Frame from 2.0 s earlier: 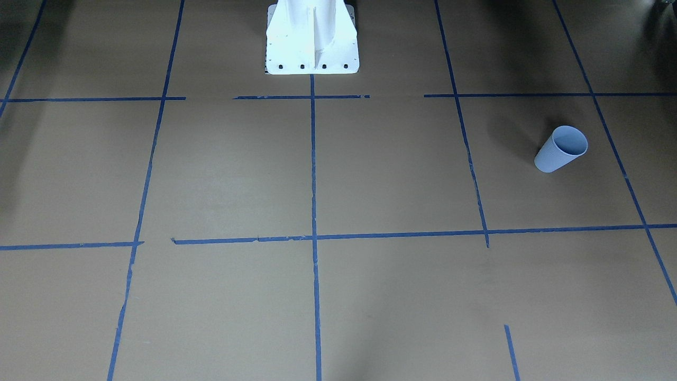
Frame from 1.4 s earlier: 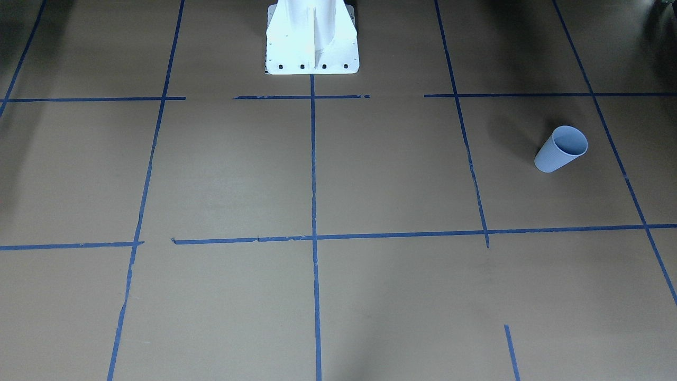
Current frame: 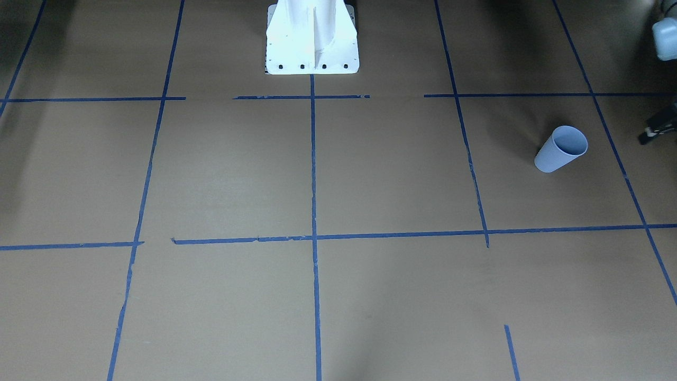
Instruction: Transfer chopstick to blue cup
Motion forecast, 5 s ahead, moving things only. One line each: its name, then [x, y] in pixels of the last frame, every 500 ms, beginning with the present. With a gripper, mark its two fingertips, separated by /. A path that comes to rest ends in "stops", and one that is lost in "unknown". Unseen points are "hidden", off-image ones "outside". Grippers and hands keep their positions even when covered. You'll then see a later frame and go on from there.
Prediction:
blue cup: [561, 149] [561, 149] [561, 149] [561, 149] [557, 148] [553, 147] [472, 155] [388, 163] [316, 170] stops
robot's left gripper: outside/[642, 142] [626, 147]/[594, 145] [605, 149]/[573, 147] [598, 152]/[566, 150] [587, 153]/[568, 152] [569, 150]/[567, 150] [515, 140]/[513, 140] [378, 149]/[376, 149] [335, 173]/[333, 173] [333, 173]/[327, 173] [349, 169]/[313, 171]

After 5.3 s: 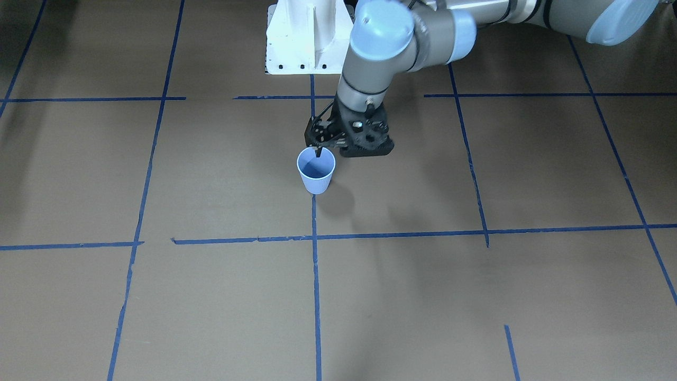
robot's left gripper: [359, 157]/[319, 160] [430, 127]/[387, 128] [523, 107]/[475, 106] [593, 98]/[542, 96] [612, 79]/[561, 78] stops

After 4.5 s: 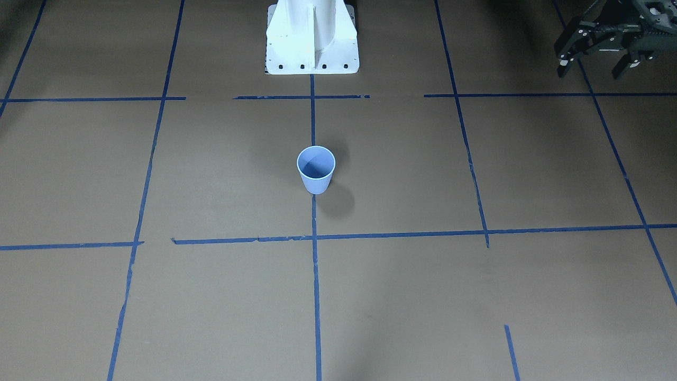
pink chopstick: hidden hidden hidden hidden hidden [238, 146] [259, 146] [290, 145] [316, 150] [311, 177] [311, 177]
robot's left gripper: [610, 78]/[558, 77] [609, 78]/[558, 77] [611, 84]/[560, 83] [630, 100]/[577, 96] outside/[642, 132] outside outside stops
robot's right gripper: outside outside outside outside [76, 163]/[71, 163] [202, 145]/[197, 146] [297, 138]/[292, 139] [326, 138]/[322, 138] [323, 138]/[319, 138] [334, 131]/[301, 134] [294, 119]/[244, 121]

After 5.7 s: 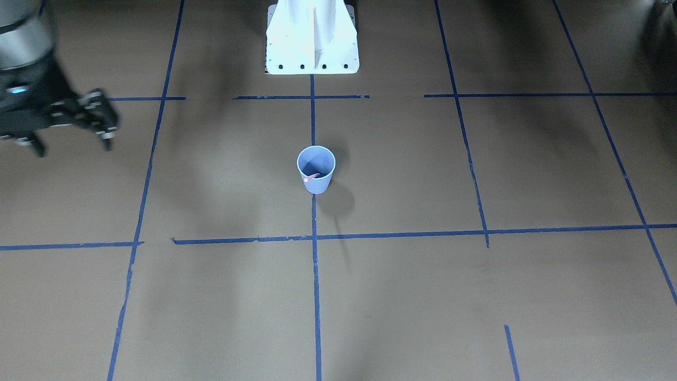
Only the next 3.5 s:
robot's right gripper: [106, 151]/[46, 157] outside outside outside outside outside outside outside

